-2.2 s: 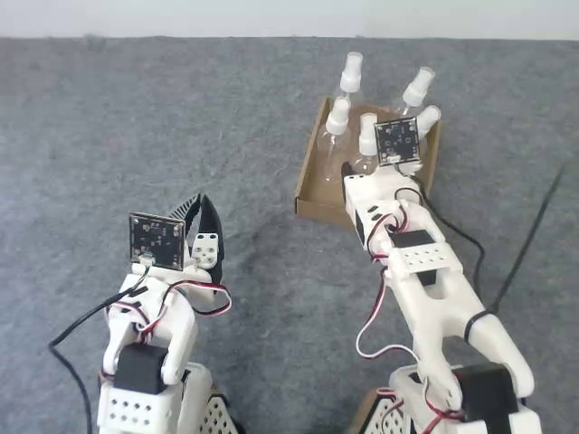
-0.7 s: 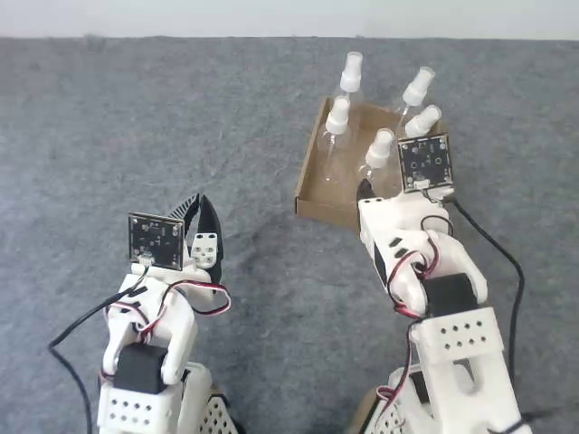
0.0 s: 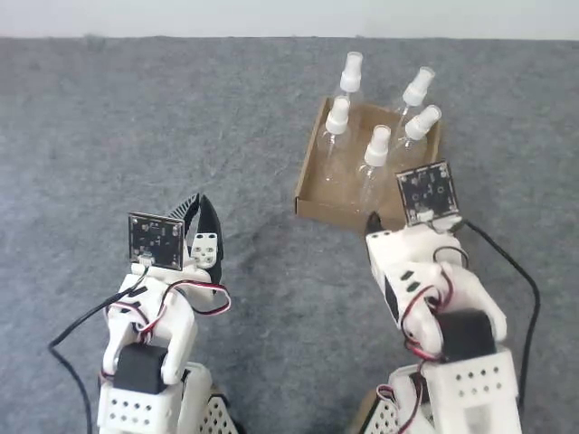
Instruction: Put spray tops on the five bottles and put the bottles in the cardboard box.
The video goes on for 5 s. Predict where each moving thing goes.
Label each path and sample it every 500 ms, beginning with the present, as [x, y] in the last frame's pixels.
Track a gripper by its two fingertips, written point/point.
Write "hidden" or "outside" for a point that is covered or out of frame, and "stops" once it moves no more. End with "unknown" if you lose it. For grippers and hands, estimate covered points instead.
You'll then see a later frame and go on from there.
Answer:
left gripper: [198, 193]/[204, 194] [199, 193]/[204, 194] [149, 196]/[155, 196] [150, 225]/[156, 225] [163, 262]/[169, 262] [166, 269]/[172, 269] stops
right gripper: [374, 212]/[435, 199] [374, 248]/[432, 229] [393, 265]/[413, 259] [398, 280]/[408, 277] [398, 295]/[407, 292] stops

